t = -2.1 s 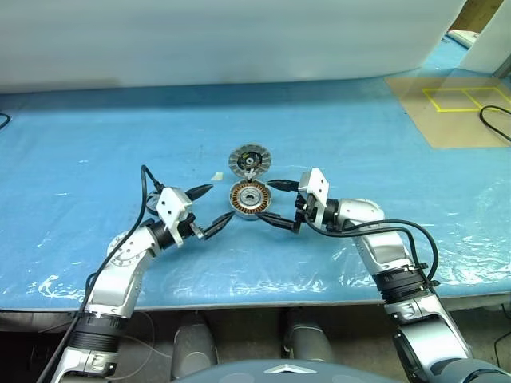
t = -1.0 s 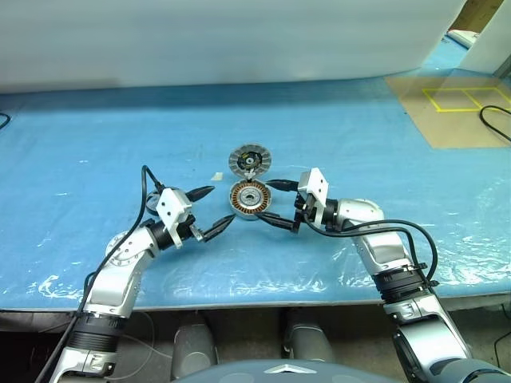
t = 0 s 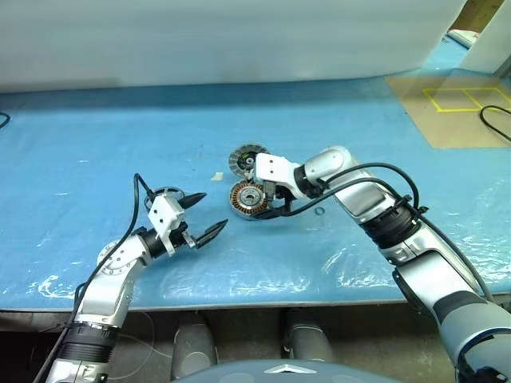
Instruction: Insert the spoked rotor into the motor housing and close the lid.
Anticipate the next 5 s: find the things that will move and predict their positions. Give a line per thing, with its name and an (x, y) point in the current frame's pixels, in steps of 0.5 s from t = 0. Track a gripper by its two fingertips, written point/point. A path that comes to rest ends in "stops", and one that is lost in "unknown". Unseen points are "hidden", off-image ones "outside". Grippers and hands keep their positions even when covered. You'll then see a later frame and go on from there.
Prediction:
motor housing with copper coils: (250, 199) (250, 199) (250, 199) (252, 202) (251, 219) (249, 229) (245, 234) (241, 240) stops
round finned motor lid: (250, 160) (250, 160) (250, 160) (254, 163) (252, 178) (249, 186) (238, 194) (228, 203) stops
left gripper: (207, 193)/(228, 219) (205, 194)/(228, 219) (204, 194)/(228, 219) (205, 195)/(228, 221) (202, 212)/(224, 240) (203, 217)/(226, 246) (205, 214)/(228, 243) (209, 210)/(232, 240) (209, 212)/(232, 243) stops
right gripper: (252, 180)/(252, 216) (252, 183)/(250, 219) (254, 186)/(252, 222) (254, 191)/(254, 219) (253, 207)/(253, 235) (250, 218)/(252, 249) (243, 225)/(248, 263) (252, 205)/(252, 240) (273, 189)/(269, 222) (292, 187)/(283, 216) (313, 194)/(300, 219)

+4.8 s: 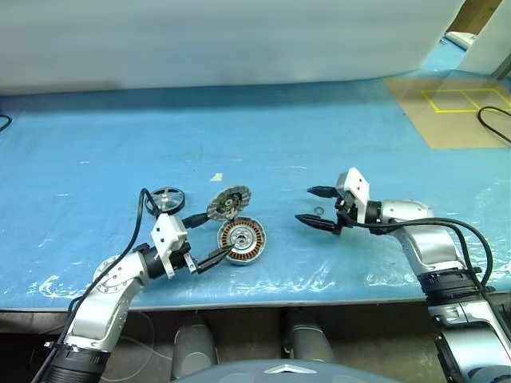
small ring washer: (319, 211) (319, 211) (319, 211) (319, 210) (304, 198) (275, 211) (251, 227) (242, 235) stops
left gripper: (212, 214)/(235, 244) (212, 213)/(235, 243) (212, 213)/(235, 243) (212, 214)/(235, 245) (210, 215)/(232, 248) (203, 217)/(223, 247) (198, 220)/(218, 249) (197, 220)/(218, 250) (197, 219)/(218, 248) stops
right gripper: (307, 190)/(295, 216) (323, 200)/(308, 223) (326, 200)/(311, 222) (322, 205)/(316, 215) (307, 195)/(302, 202) (277, 207)/(276, 217) (253, 220)/(255, 232) (244, 227)/(246, 238) (240, 230)/(242, 242) stops

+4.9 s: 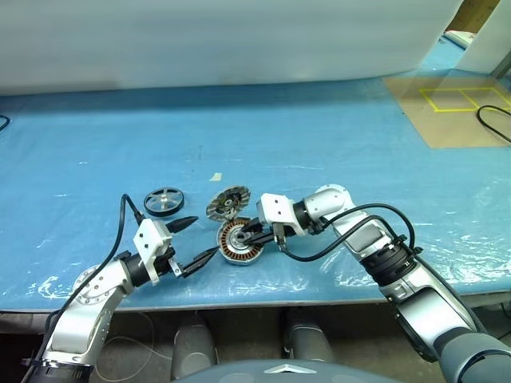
right gripper: (240, 231)/(242, 243) (241, 231)/(242, 243) (241, 230)/(242, 243) (240, 229)/(241, 242) (240, 229)/(241, 241) (240, 228)/(240, 240) (239, 229)/(240, 241) (239, 229)/(240, 241) (239, 229)/(240, 241) (231, 222)/(232, 240) (227, 220)/(228, 231)

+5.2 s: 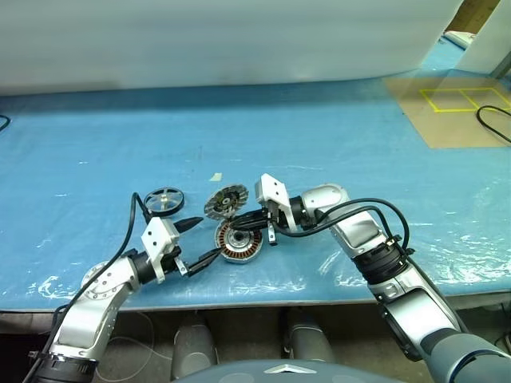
round finned motor lid: (226, 202) (226, 202) (227, 202) (228, 202) (232, 201) (236, 200) stops
spoked rotor: (164, 202) (165, 202) (166, 201) (166, 201) (171, 199) (175, 198) (175, 198) (173, 199) stops
left gripper: (204, 218)/(224, 247) (186, 201)/(206, 230) (167, 181)/(186, 210) (148, 160)/(165, 190) (160, 166)/(161, 195) (169, 177)/(164, 207) (171, 169)/(164, 199) (177, 173)/(168, 204) (176, 176)/(164, 207) (176, 182)/(171, 199) (174, 185)/(167, 201)
right gripper: (228, 223)/(229, 227) (235, 221)/(236, 225) (243, 217)/(243, 221) (250, 214)/(251, 218) (248, 198)/(249, 202) (249, 192)/(250, 196) (248, 198)/(248, 202) (248, 202)/(249, 206) (251, 204)/(252, 208) stops

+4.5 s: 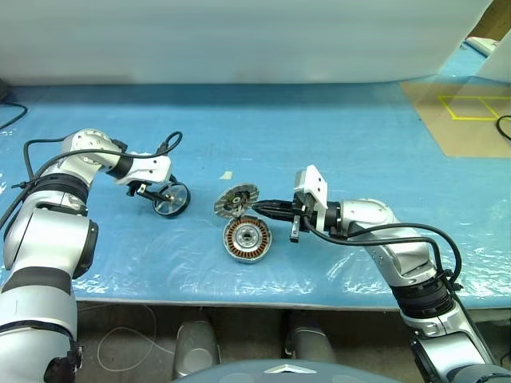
spoked rotor: (171, 199) (171, 199) (171, 198) (171, 198) (173, 197) (174, 197) (176, 197) (178, 193) (181, 178) (185, 155) (189, 136)
left gripper: (176, 182)/(171, 199) (174, 185)/(167, 201) (172, 189)/(164, 203) (170, 191)/(161, 204) (174, 188)/(167, 204) (175, 188)/(169, 202) (176, 188)/(171, 199) (178, 187)/(172, 197) (180, 172)/(176, 182) (182, 148)/(179, 160) (184, 130)/(182, 142)

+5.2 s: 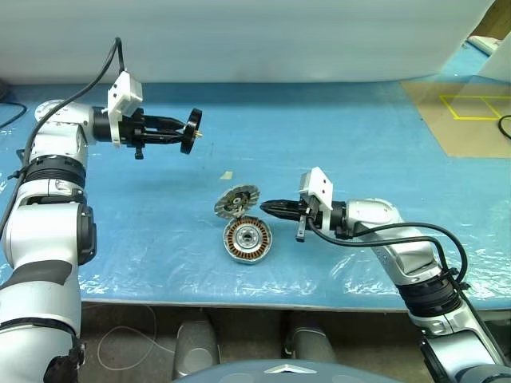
spoked rotor: (191, 132) (216, 143) (234, 164) (236, 196) (231, 216) (230, 222) (229, 224) (228, 226) (236, 229) (258, 227) (267, 215)
left gripper: (186, 125)/(184, 138) (211, 139)/(210, 152) (231, 161)/(229, 174) (233, 194)/(232, 206) (227, 212)/(227, 225) (226, 217)/(226, 230) (224, 219)/(225, 231) (223, 222)/(224, 232) (223, 219)/(227, 235) (225, 215)/(232, 238) (224, 217)/(231, 240)
right gripper: (260, 204)/(260, 208) (278, 206)/(279, 210) (293, 205)/(293, 209) (299, 203)/(299, 207) (294, 212)/(295, 216) (286, 225)/(287, 229) (285, 224)/(286, 228) (285, 224)/(285, 227) (284, 224)/(284, 227) (279, 225)/(280, 229) (276, 222)/(277, 226)

